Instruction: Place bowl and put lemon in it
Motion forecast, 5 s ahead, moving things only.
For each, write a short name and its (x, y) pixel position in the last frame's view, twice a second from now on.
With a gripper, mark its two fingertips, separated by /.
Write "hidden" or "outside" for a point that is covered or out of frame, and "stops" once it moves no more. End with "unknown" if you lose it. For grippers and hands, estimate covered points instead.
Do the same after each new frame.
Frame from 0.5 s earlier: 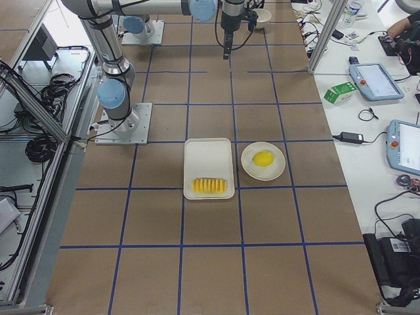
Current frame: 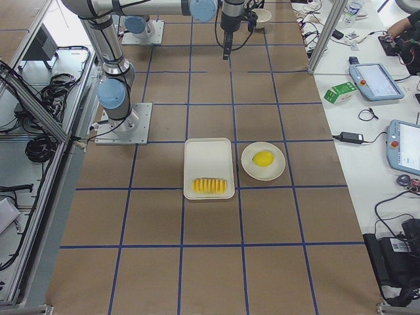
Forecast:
yellow lemon: (263, 158) (263, 158) (263, 158) (263, 158) (263, 158) (263, 158) (263, 158) (262, 154) (259, 146) (256, 129) (252, 103)
white bowl: (260, 18) (260, 18) (260, 18) (260, 18) (260, 18) (260, 18) (259, 20) (258, 25) (257, 36) hidden hidden
left gripper: (226, 60)/(226, 54) (236, 86)/(236, 80) (247, 112)/(247, 105) (258, 138)/(257, 131) (262, 152)/(261, 144) (266, 165)/(265, 156) (266, 167)/(265, 156) (265, 163)/(264, 153) (263, 154)/(262, 144) (259, 136)/(258, 126) (255, 110)/(254, 101)
right gripper: outside outside outside (258, 11)/(258, 7) (258, 15)/(258, 11) (258, 18)/(258, 14) (257, 18)/(257, 14) (257, 21)/(257, 19) (255, 31)/(255, 28) (246, 42)/(246, 39) (235, 53)/(235, 50)

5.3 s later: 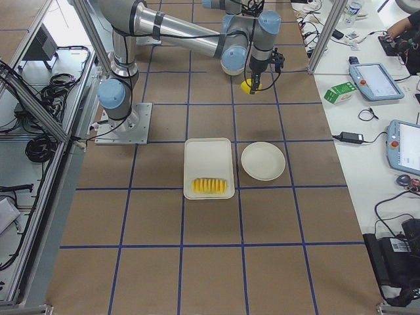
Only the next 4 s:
yellow lemon: (251, 86) (246, 69) (243, 64) (239, 60) (236, 58) (235, 61) (233, 64) stops
left gripper: (253, 93)/(252, 83) (247, 76)/(247, 66) (243, 70)/(243, 61) (240, 66)/(239, 58) (237, 63)/(236, 55) (236, 65)/(236, 57) (236, 66)/(235, 60) (237, 66)/(236, 59) (239, 64)/(239, 58)

